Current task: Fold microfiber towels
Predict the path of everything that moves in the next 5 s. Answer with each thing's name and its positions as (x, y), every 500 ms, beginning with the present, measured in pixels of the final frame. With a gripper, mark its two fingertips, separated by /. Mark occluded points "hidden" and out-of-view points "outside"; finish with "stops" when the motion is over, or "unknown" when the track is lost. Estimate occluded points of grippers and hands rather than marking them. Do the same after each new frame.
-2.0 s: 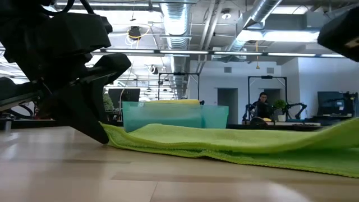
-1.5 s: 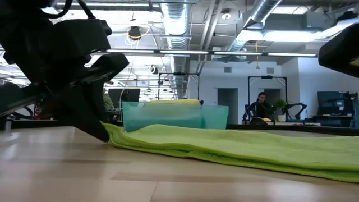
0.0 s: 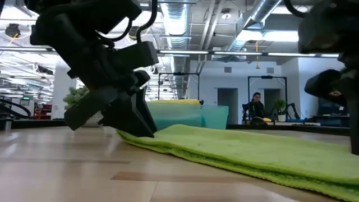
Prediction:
green microfiber towel: (255, 154) (240, 157) (242, 159) (222, 163) (224, 162) (227, 161) (238, 154) (241, 153) (240, 153) (238, 154) (237, 154)
robot's left gripper: (150, 137)/(147, 144) (155, 114)/(154, 123) (158, 139)/(153, 148) (163, 118)/(159, 129) (173, 130)/(169, 138) (191, 116)/(187, 123) (178, 130)/(174, 137) (163, 140)/(146, 144) (160, 121)/(132, 126) (165, 141)/(139, 149) (147, 149)/(144, 150)
robot's right gripper: outside (323, 89)/(316, 91) (232, 137)/(232, 137) (256, 125)/(255, 125) (220, 132)/(221, 132) (253, 114)/(252, 114) (240, 136)/(240, 135) (250, 127)/(249, 127) (249, 143)/(248, 143) (252, 140)/(251, 140) (255, 128)/(254, 127)

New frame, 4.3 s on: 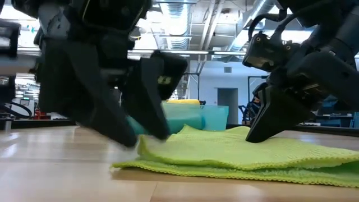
green microfiber towel: (238, 154) (237, 154) (237, 154) (225, 158) (218, 160) (216, 160) (194, 160) (227, 153) (227, 153) (227, 152) (224, 149)
robot's left gripper: (164, 137)/(136, 145) (162, 142)/(143, 148) (148, 136)/(147, 136) (99, 127)/(99, 127) (78, 152)/(78, 152) (67, 175)/(62, 176) (66, 158)/(2, 170) (122, 112)/(81, 116) (140, 129)/(107, 135) (129, 160)/(128, 160) (133, 103)/(133, 104)
robot's right gripper: (251, 144)/(250, 143) (254, 131)/(253, 130) (259, 129)/(258, 129) (258, 111)/(257, 110) (257, 111)/(256, 110) (255, 111)/(254, 110) (245, 135)/(246, 134) (250, 126)/(250, 125) (250, 103)/(250, 103) (254, 105)/(254, 104) (254, 105)/(254, 104)

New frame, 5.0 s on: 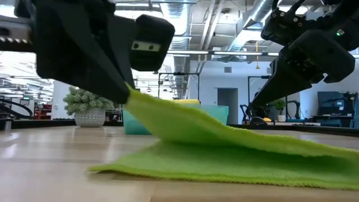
green microfiber towel: (224, 149) (216, 160) (216, 160) (216, 160) (223, 158) (233, 154) stops
robot's left gripper: (133, 103)/(133, 104) (81, 150)/(81, 150) (92, 154)/(58, 159) (141, 121)/(125, 120) (132, 171)/(129, 172) (175, 127)/(173, 127) (182, 131)/(180, 132) (183, 132)/(181, 133) (184, 133)/(182, 133) (166, 124)/(148, 128) (154, 137)/(107, 168)
robot's right gripper: (254, 105)/(254, 104) (254, 104)/(254, 104) (254, 105)/(254, 105) (254, 105)/(254, 105) (225, 134)/(225, 134) (223, 98)/(223, 98) (219, 112)/(217, 111) (216, 100)/(209, 97) (230, 103)/(217, 97) (259, 98)/(241, 94) (283, 104)/(266, 102)

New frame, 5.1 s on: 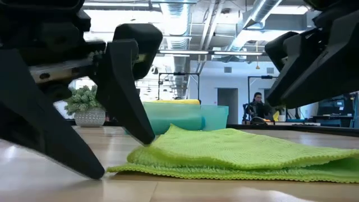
green microfiber towel: (233, 154) (233, 154) (237, 154) (241, 150) (238, 145) (237, 148) (236, 149) (236, 140) (231, 127) (221, 109) (214, 95)
robot's left gripper: (152, 145)/(108, 177) (163, 154)/(136, 180) (164, 159)/(146, 177) (180, 139)/(178, 141) (179, 126)/(179, 126) (176, 126)/(176, 126) (167, 138)/(167, 138) (174, 113)/(174, 113) (180, 101)/(180, 101) outside outside
robot's right gripper: (288, 104)/(270, 102) (293, 104)/(274, 102) (331, 102)/(301, 101) outside/(322, 108) outside/(320, 161) outside outside/(325, 146) outside/(316, 153) (333, 169)/(319, 160) outside outside

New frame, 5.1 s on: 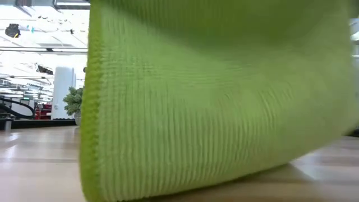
green microfiber towel: (213, 93) (194, 107) (194, 132) (194, 134) (194, 138) (195, 142) (195, 142) (197, 143) (195, 145) (199, 147) (201, 149)
robot's left gripper: outside (148, 33)/(148, 33) (143, 111)/(143, 111) (147, 98)/(148, 99) (132, 105)/(136, 110) (112, 110)/(117, 115) (146, 89)/(153, 90) (148, 141)/(155, 144) (175, 109)/(183, 111) (165, 150)/(167, 160) (149, 105)/(152, 112)
robot's right gripper: outside (228, 52)/(228, 52) (218, 97)/(218, 97) (217, 97)/(217, 97) (210, 122)/(210, 122) (210, 114)/(210, 112) (242, 78)/(234, 81) (262, 152)/(259, 151) (200, 113)/(200, 113) (202, 110)/(202, 110) (203, 138)/(203, 137)

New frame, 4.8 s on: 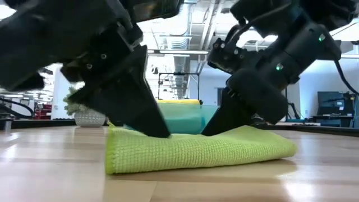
green microfiber towel: (201, 149) (202, 148) (187, 147) (191, 145) (207, 142) (223, 143) (226, 144) (224, 143) (218, 141) (217, 142) (221, 142)
robot's left gripper: (166, 130)/(167, 139) (118, 120)/(120, 128) (120, 98)/(123, 106) (125, 133)/(128, 141) (146, 93)/(151, 101) (173, 140)/(174, 150) (190, 102)/(196, 108) (172, 135)/(177, 142) (188, 113)/(190, 122) (183, 129)/(182, 139) (178, 135)/(180, 144)
robot's right gripper: (202, 137)/(202, 137) (217, 108)/(217, 108) (275, 136)/(273, 136) (215, 141)/(215, 141) (239, 116)/(239, 116) (222, 143)/(222, 143) (233, 108)/(233, 108) (271, 147)/(270, 147) (221, 120)/(221, 120) (227, 124)/(227, 123) (274, 117)/(267, 115)

